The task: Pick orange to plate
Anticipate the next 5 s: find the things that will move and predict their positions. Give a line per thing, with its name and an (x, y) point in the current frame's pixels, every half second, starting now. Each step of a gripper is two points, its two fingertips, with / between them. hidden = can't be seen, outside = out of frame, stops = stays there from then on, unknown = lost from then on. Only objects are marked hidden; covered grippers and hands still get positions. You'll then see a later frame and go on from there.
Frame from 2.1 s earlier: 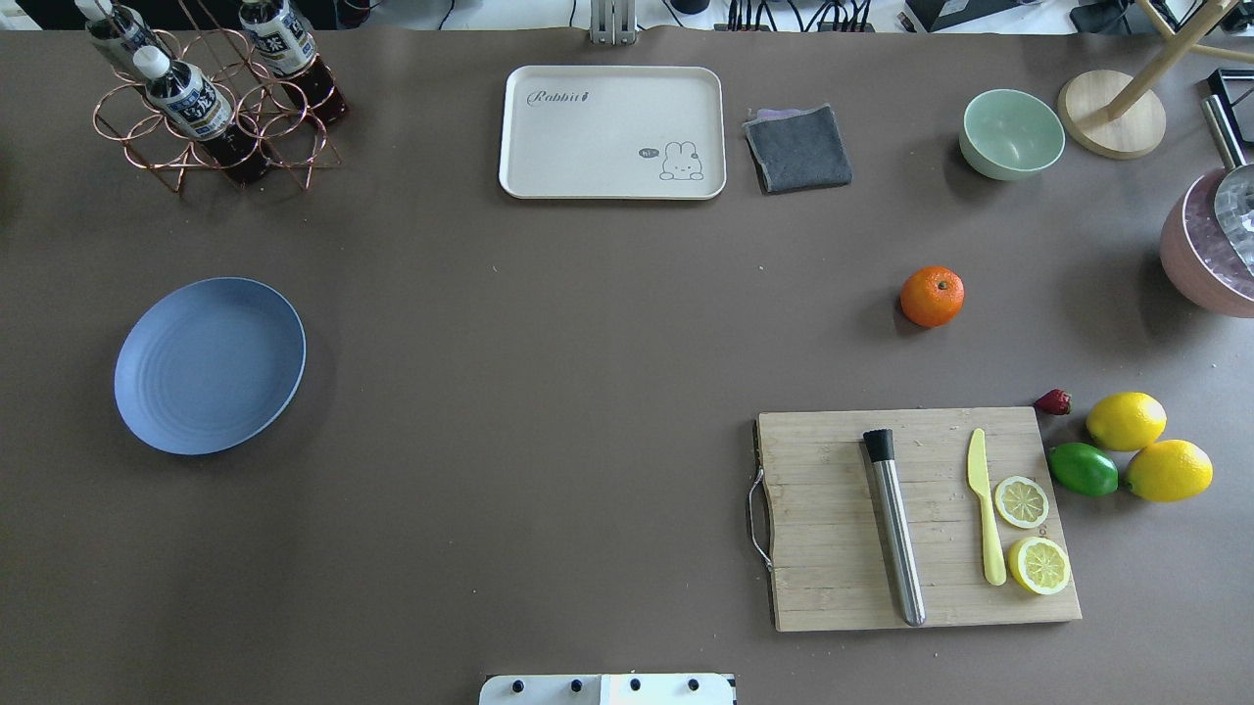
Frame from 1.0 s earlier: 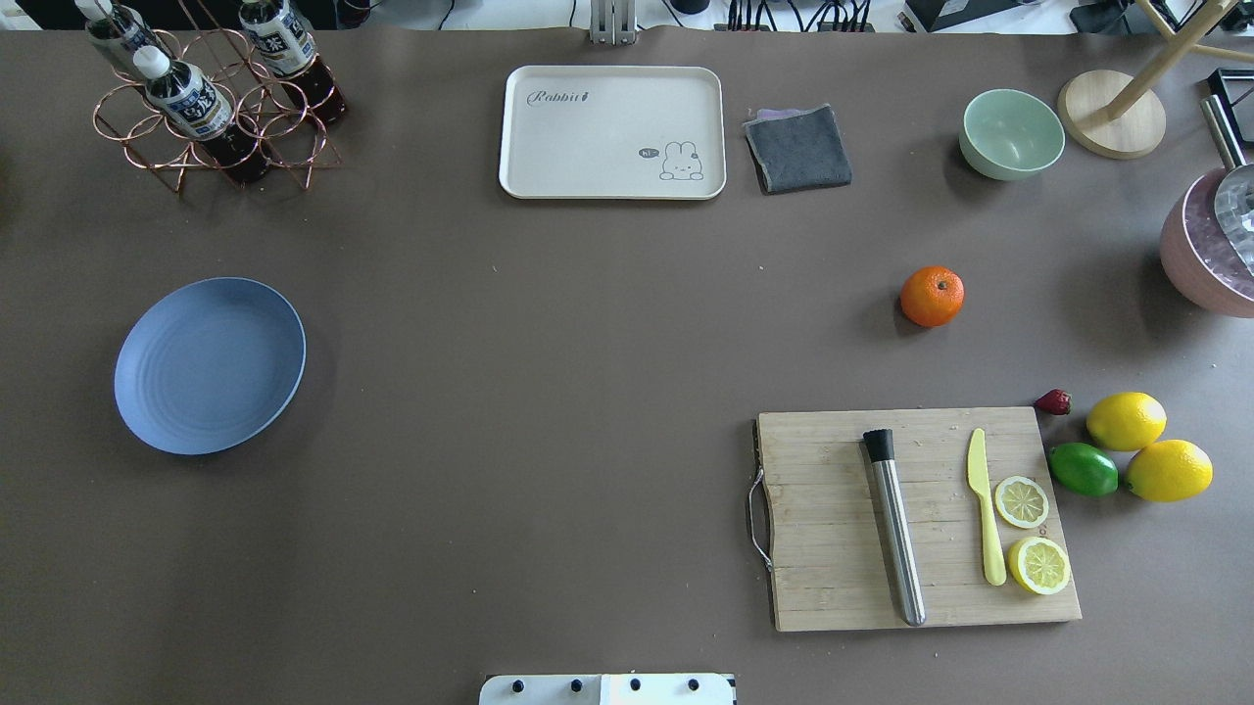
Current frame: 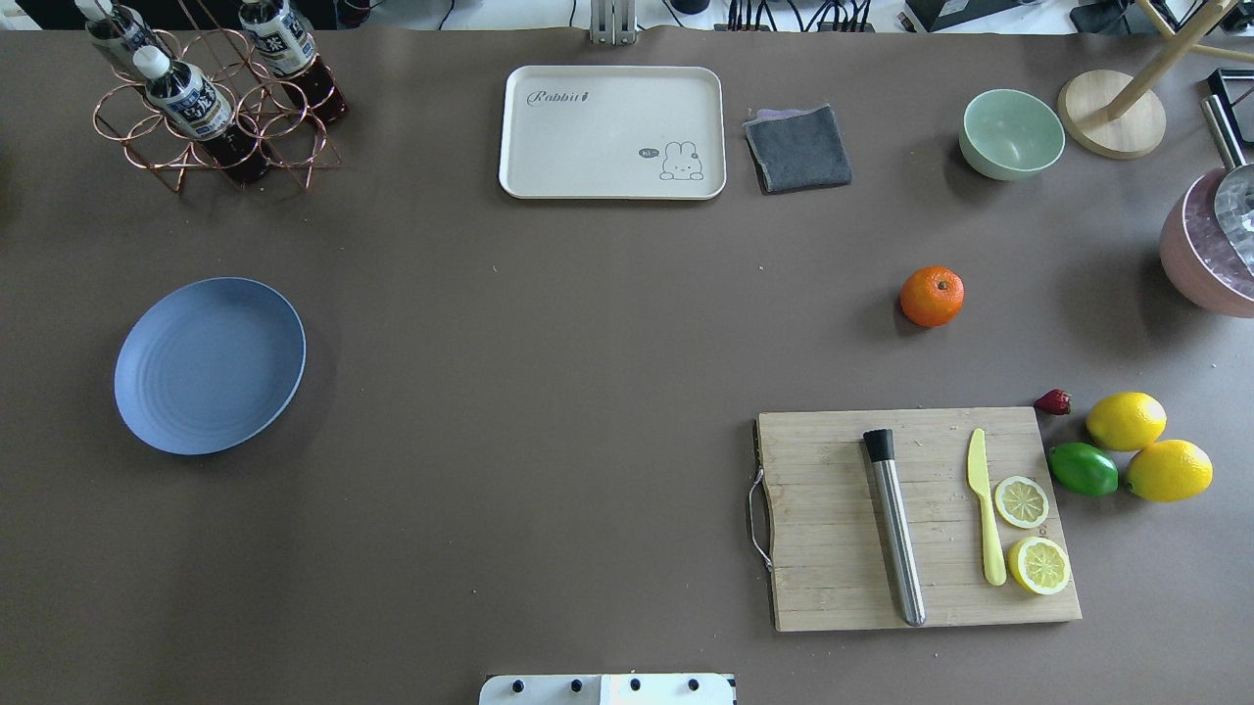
robot's left gripper: outside outside outside outside outside outside outside outside outside outside outside/(39, 327)
robot's right gripper: outside outside outside outside outside outside outside outside outside outside (1188, 210)/outside

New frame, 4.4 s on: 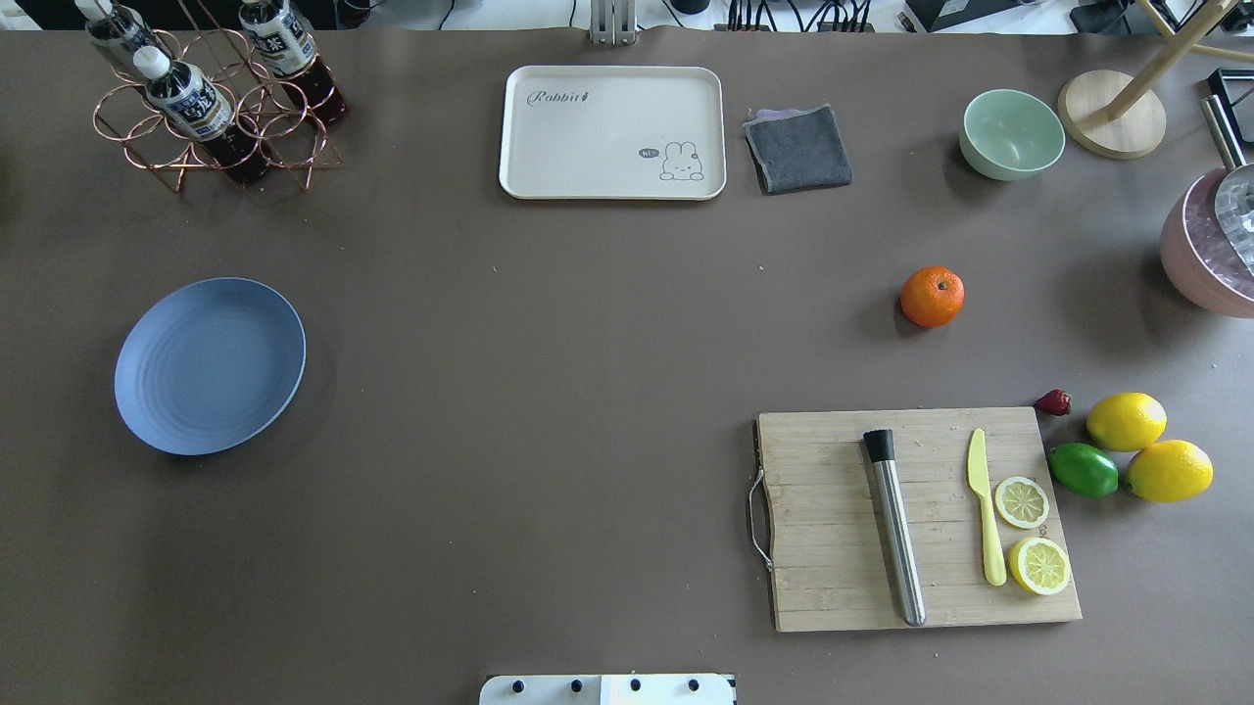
blue plate: (210, 366) (210, 366) (210, 366) (210, 367) (210, 370) (210, 372) (221, 362) (239, 342) (380, 312) (523, 319) (577, 341)
robot's left gripper: outside outside/(12, 328) (35, 331)/(99, 331) (86, 356)/(146, 360) (102, 372)/(157, 377) (136, 374)/(144, 374) (138, 358)/(144, 358) (171, 323)/(174, 323) (288, 316)/(292, 314) (461, 337)/(464, 336) (505, 366)/(509, 364)
robot's right gripper: outside (1217, 212)/outside (1157, 207)/(1234, 214) (1145, 211)/(1220, 217) (1140, 213)/(1216, 218) (1138, 212)/(1214, 217) (1135, 207)/(1210, 212) (1112, 188)/(1188, 195) (1037, 199)/(1115, 206) (948, 227)/(1025, 229) (914, 262)/(984, 263)

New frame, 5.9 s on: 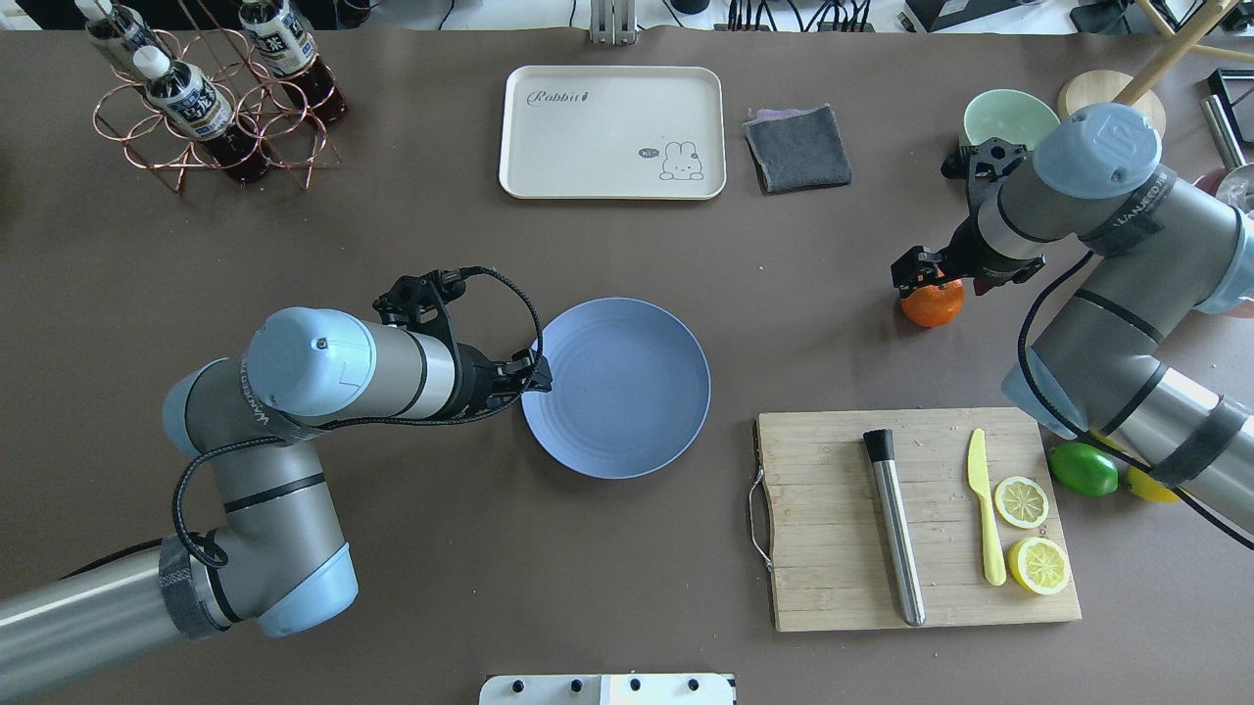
orange: (933, 296) (933, 296) (907, 268) (790, 260) (692, 323) (629, 380) hidden hidden (619, 378) stops
robot's left gripper: (507, 398)/(543, 385) (486, 397)/(549, 373) (472, 372)/(535, 347) (345, 284)/(412, 270) (169, 271)/(242, 271) (83, 290)/(156, 289) (45, 295)/(119, 291) (25, 294)/(98, 289) outside/(18, 284) outside outside
robot's right gripper: (899, 293)/(968, 290) (896, 302)/(961, 298) (881, 279)/(934, 277) (764, 256)/(821, 257) (662, 324)/(720, 321) (598, 385)/(656, 380) (584, 386)/(640, 380) (583, 372)/(654, 365) (630, 295)/(712, 291) (857, 238)/(943, 226) (1134, 203)/(1217, 183)

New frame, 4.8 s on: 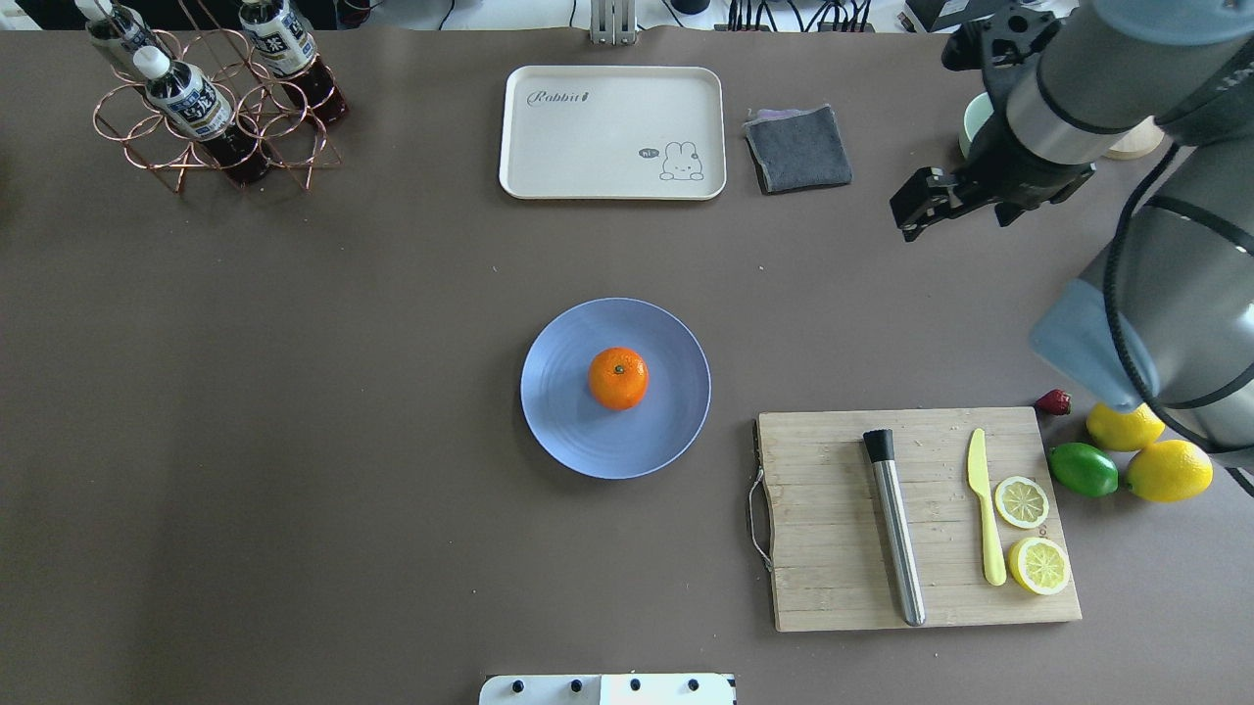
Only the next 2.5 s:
robot's right gripper: (1001, 223)/(1086, 205) outside outside outside outside outside

